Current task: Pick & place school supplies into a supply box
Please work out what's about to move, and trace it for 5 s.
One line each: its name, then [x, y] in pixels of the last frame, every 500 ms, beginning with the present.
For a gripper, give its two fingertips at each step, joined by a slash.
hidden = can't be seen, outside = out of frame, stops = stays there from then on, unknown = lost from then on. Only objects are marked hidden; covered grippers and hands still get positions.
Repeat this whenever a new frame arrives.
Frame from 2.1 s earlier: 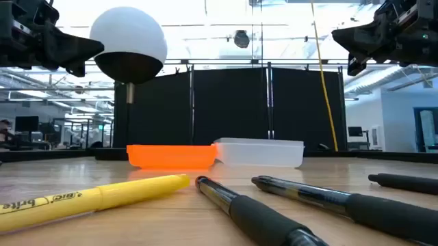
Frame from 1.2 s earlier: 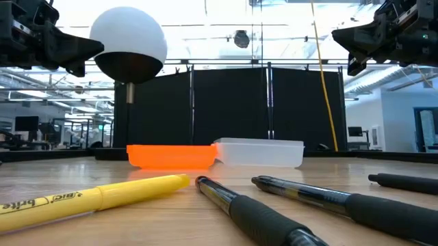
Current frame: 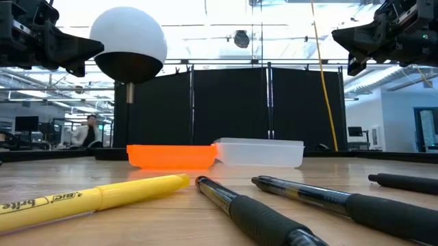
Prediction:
robot's left gripper: [104, 47]/[102, 45] [103, 45]/[100, 41] [110, 65]/[109, 62] [109, 42]/[108, 41] [20, 47]/[21, 47] outside outside outside outside outside outside
robot's right gripper: [337, 50]/[337, 50] [337, 50]/[337, 50] [337, 49]/[337, 49] [337, 49]/[337, 49] [337, 49]/[337, 49] [337, 51]/[337, 51] [337, 52]/[337, 52] [337, 55]/[337, 55] [337, 57]/[337, 57] [336, 59]/[336, 59] [336, 61]/[336, 61]

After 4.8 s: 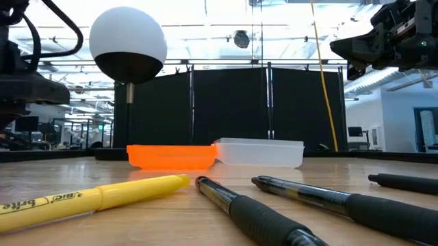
scissors: hidden hidden [73, 111] [171, 77] [249, 59] [247, 110] [241, 124] [239, 127] [247, 139] hidden hidden
robot's left gripper: outside outside [91, 97]/[96, 94] [209, 15]/[212, 11] [262, 69]/[266, 65] [254, 114]/[258, 112] [246, 118]/[251, 117] [242, 125]/[247, 124] [248, 144]/[252, 143] [246, 147]/[262, 142] [206, 38]/[218, 27]

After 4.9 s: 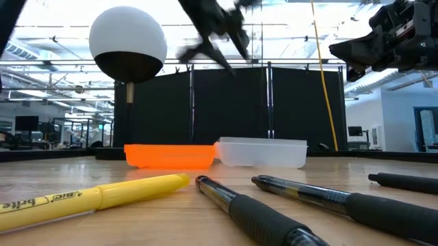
robot's left gripper: [232, 67]/[246, 55] outside [112, 2]/[112, 2] [84, 24]/[84, 24] [74, 62]/[74, 62] [102, 72]/[100, 71] [110, 81]/[108, 81] stops
robot's right gripper: [335, 65]/[335, 65] [336, 75]/[336, 75] [336, 74]/[336, 74] [338, 63]/[338, 63] [339, 45]/[339, 45] [337, 40]/[337, 40] outside outside [421, 66]/[437, 80] outside outside

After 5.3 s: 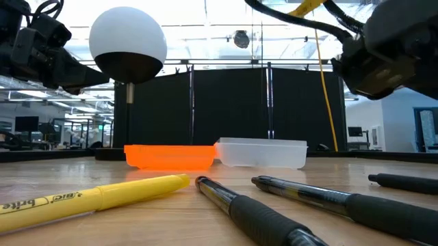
black pen: [419, 184] [416, 184] [395, 122] [321, 123] [246, 124] hidden hidden hidden hidden hidden hidden
robot's left gripper: [110, 80]/[109, 79] [110, 80]/[109, 79] [111, 73]/[110, 72] [113, 64]/[112, 62] [113, 64]/[112, 63] [113, 65]/[112, 64] [113, 67]/[112, 66] [112, 67]/[110, 66] [111, 67]/[110, 65] [111, 65]/[110, 64] [112, 58]/[111, 56]
robot's right gripper: outside outside [396, 132]/[398, 133] [259, 69]/[260, 71] [246, 134]/[248, 135] [255, 159]/[257, 159] [253, 159]/[264, 163] [251, 78]/[262, 90] [258, 27]/[259, 39] [284, 94]/[284, 94] [318, 70]/[318, 70]

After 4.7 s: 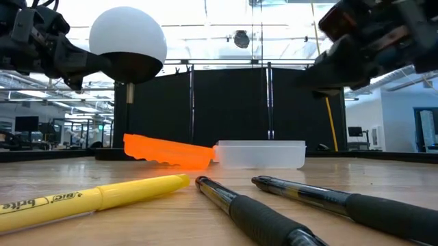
robot's left gripper: [112, 64]/[110, 62] [110, 26]/[109, 25] [109, 21]/[109, 21] [3, 73]/[5, 73] outside outside outside outside outside [75, 58]/[77, 56] [205, 91]/[207, 90]
robot's right gripper: [293, 84]/[293, 84] [321, 79]/[321, 79] [335, 89]/[335, 89] [351, 71]/[351, 71] [364, 61]/[364, 61] [365, 68]/[365, 68] [365, 71]/[365, 71] [366, 73]/[366, 73] [366, 77]/[366, 77] [367, 79]/[367, 79] [365, 66]/[365, 66]

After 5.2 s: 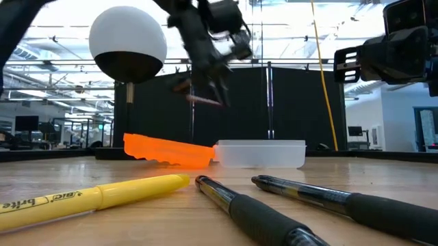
pink pen: [206, 101] [244, 140] hidden hidden hidden hidden hidden hidden hidden hidden hidden
robot's left gripper: [227, 109]/[229, 108] [251, 140]/[253, 139] [238, 148]/[242, 147] [235, 110]/[247, 106] outside outside [118, 58]/[118, 57] [109, 80]/[108, 80] [116, 97]/[115, 97] [117, 92]/[117, 92] [118, 90]/[117, 89]
robot's right gripper: [365, 67]/[365, 67] [366, 71]/[366, 71] [367, 75]/[367, 75] [367, 75]/[367, 75] [379, 94]/[379, 94] [376, 86]/[376, 86] [346, 84]/[346, 84] [292, 52]/[292, 52] outside outside [313, 28]/[320, 39]

